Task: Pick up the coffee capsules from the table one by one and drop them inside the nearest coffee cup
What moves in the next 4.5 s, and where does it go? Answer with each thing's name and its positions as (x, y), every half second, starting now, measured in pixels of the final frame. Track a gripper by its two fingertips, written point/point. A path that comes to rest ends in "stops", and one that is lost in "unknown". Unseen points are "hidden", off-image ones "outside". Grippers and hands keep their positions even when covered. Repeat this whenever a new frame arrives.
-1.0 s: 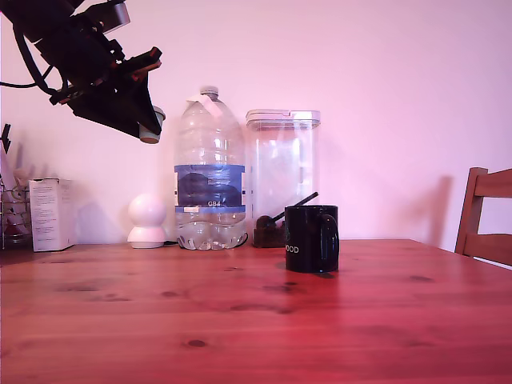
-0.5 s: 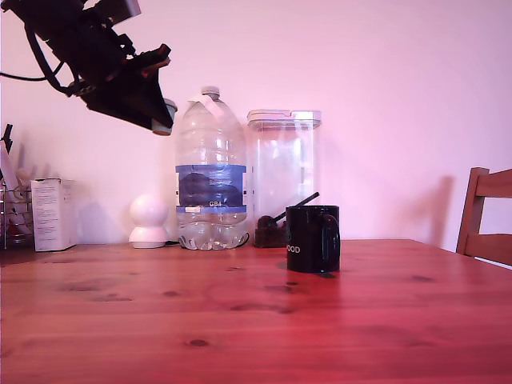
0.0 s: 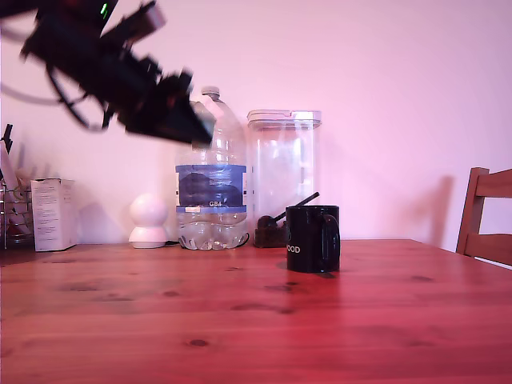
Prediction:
small white coffee capsule: (203, 130) (217, 134) (255, 154) (286, 163) (302, 181) (307, 185) (307, 185) hidden hidden hidden
black robot gripper: (210, 143)/(209, 141) (226, 146)/(224, 144) (262, 166)/(263, 163) (293, 174)/(295, 171) (308, 191)/(310, 189) (312, 195)/(316, 193) (305, 195)/(317, 194) (297, 191)/(317, 190) (309, 183)/(319, 181) (287, 144)/(292, 142)

